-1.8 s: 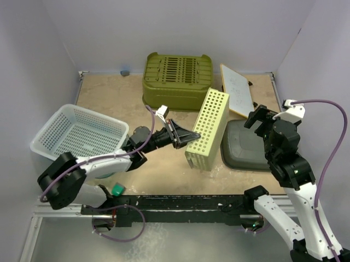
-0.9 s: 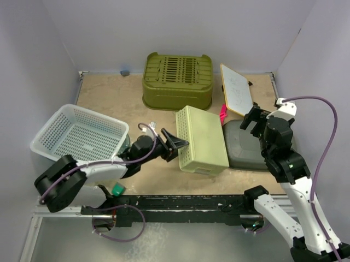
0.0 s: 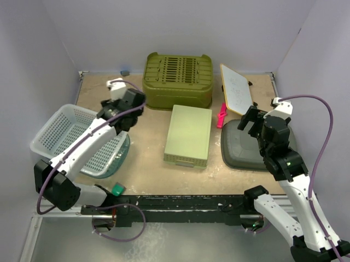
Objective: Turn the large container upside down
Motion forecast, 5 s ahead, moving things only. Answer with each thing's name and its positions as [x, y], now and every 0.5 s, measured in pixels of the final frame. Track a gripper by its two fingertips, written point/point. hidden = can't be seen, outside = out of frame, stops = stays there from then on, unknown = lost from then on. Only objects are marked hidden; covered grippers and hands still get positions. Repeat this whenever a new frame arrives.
pale green perforated basket: [188, 136] [188, 136] [188, 136] [188, 136] [188, 136] [196, 136] [207, 136] stops
white perforated basket: [80, 140] [80, 140] [105, 116] [123, 97] [126, 88] [127, 93] [137, 103] [154, 108] [161, 123] [161, 127] [160, 128]
translucent teal tub: [96, 149] [96, 149] [105, 130] [108, 123] stops
dark gray tub: [259, 145] [259, 145] [259, 145] [259, 145] [259, 145] [263, 146] [268, 146] stops
pink plastic clip: [221, 115] [221, 115] [221, 115] hidden [221, 115] [224, 114] [227, 111] stops
robot's left gripper: [113, 116]/[130, 109] [105, 123]/[114, 118] [125, 108]/[127, 108] [132, 89]/[134, 89] [130, 86]/[132, 85] [123, 85]/[125, 85] [137, 98]/[139, 97] [148, 103]/[149, 101] [155, 120]/[155, 119] [149, 130]/[149, 129] [145, 129]/[148, 125]
robot's right gripper: [243, 116]/[265, 122] [243, 117]/[265, 123] [239, 119]/[261, 124] [230, 118]/[250, 121] [164, 144]/[180, 137] [148, 142]/[165, 135] [168, 136]/[186, 132] [195, 132]/[215, 130] [208, 124]/[230, 125] stops

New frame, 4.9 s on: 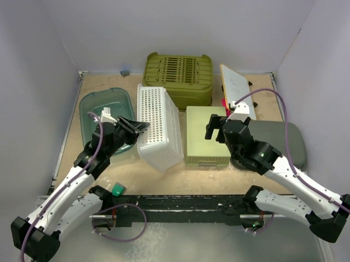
white perforated basket: [160, 128] [162, 130] [157, 137] [156, 137] [156, 137] [156, 136] [155, 138] stops
translucent teal tub: [108, 123] [108, 123] [108, 123] [108, 123] [108, 123] [107, 119] [102, 105] [90, 96] [75, 97] [81, 105] [81, 111]
robot's left gripper: [146, 129]/[148, 125] [135, 137]/[142, 131] [114, 134]/[129, 126] [82, 126]/[97, 117] [75, 134]/[86, 125] [81, 132]/[87, 128] [78, 116]/[80, 115] [64, 94]/[66, 93] [66, 95]/[67, 96] [72, 99]/[73, 100] [71, 101]/[73, 102]

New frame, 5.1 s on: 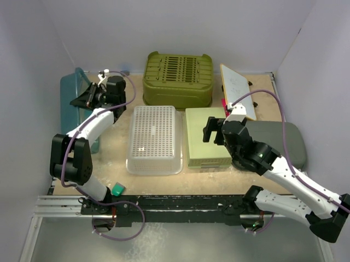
translucent teal tub: [80, 112] [83, 119] [79, 129] [78, 134] [84, 128] [108, 109] [110, 96] [107, 77] [104, 83] [106, 95] [104, 101]
robot's left gripper: [71, 102]/[72, 103] [75, 100]/[80, 104] [96, 96]/[102, 102] [96, 114]/[110, 114] [112, 131]/[116, 131] [121, 102]/[123, 101] [111, 78]/[112, 76] [95, 63]/[93, 61] [90, 73]/[89, 72] [91, 84]/[89, 82] [87, 96]/[85, 93]

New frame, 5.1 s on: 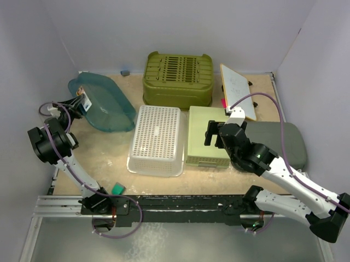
translucent teal tub: [103, 103] [98, 105] [98, 107] [98, 110] [99, 112] [101, 114] [101, 115] [101, 115] [102, 113] stops
robot's left gripper: [88, 99]/[83, 94] [83, 102]/[82, 91] [81, 108]/[83, 96] [80, 110]/[84, 98] [81, 112]/[85, 100] [82, 114]/[86, 101] [82, 115]/[86, 102] [83, 115]/[88, 102] stops
robot's right gripper: [206, 133]/[227, 133] [205, 133]/[226, 133] [205, 133]/[226, 133] [203, 133]/[224, 132] [199, 133]/[219, 131] [138, 174]/[147, 153] [116, 162]/[124, 144] [110, 149]/[114, 141] [112, 144]/[113, 142] [111, 142]/[112, 140] [115, 141]/[116, 139]

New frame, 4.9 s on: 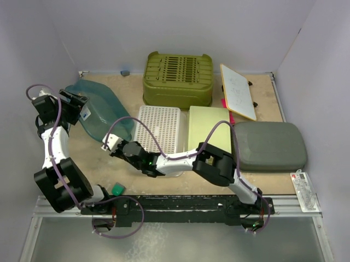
translucent teal tub: [101, 112] [103, 112] [105, 112] [105, 111] [105, 104] [120, 98] [128, 96] [125, 98] [120, 99] [112, 98] [108, 101]
robot's left gripper: [83, 113]/[89, 100] [84, 113]/[90, 101] [87, 113]/[93, 100] [89, 111]/[93, 99] [93, 109]/[95, 95] [94, 106]/[96, 92] [90, 104]/[92, 90] [90, 88]/[99, 76] [82, 93]/[93, 80] [72, 88]/[85, 74] [72, 88]/[85, 74]
robot's right gripper: [114, 141]/[115, 139] [115, 140]/[116, 139] [119, 139]/[120, 137] [117, 137]/[119, 135] [117, 133]/[119, 132] [122, 122]/[123, 121] [121, 121]/[122, 120] [119, 127]/[120, 127] [106, 134]/[106, 134] [97, 138]/[97, 138] [97, 142]/[98, 136]

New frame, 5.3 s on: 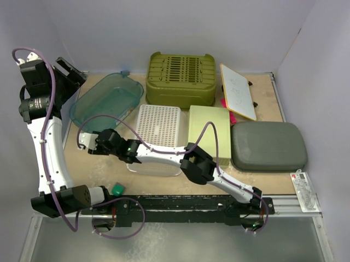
translucent teal tub: [107, 104] [107, 104] [107, 104] [103, 106] [105, 108] [112, 103] [111, 97] [108, 101] [105, 113] [102, 123] [102, 123]
robot's left gripper: [73, 89]/[86, 75] [74, 98]/[90, 87] [113, 116]/[128, 115] [118, 117]/[127, 118] [123, 109]/[125, 109] [112, 88]/[114, 87] [102, 87]/[102, 85] [87, 99]/[87, 98] [74, 124]/[79, 112] [69, 123]/[81, 112] [113, 119]/[129, 115]
robot's right gripper: [98, 146]/[100, 136] [122, 153]/[129, 133] [167, 135]/[184, 124] [180, 144]/[197, 134] [181, 146]/[198, 135] [181, 146]/[199, 136] [181, 147]/[198, 137] [180, 148]/[197, 138] [178, 150]/[195, 140] [181, 147]/[199, 136] [207, 122]/[226, 123]

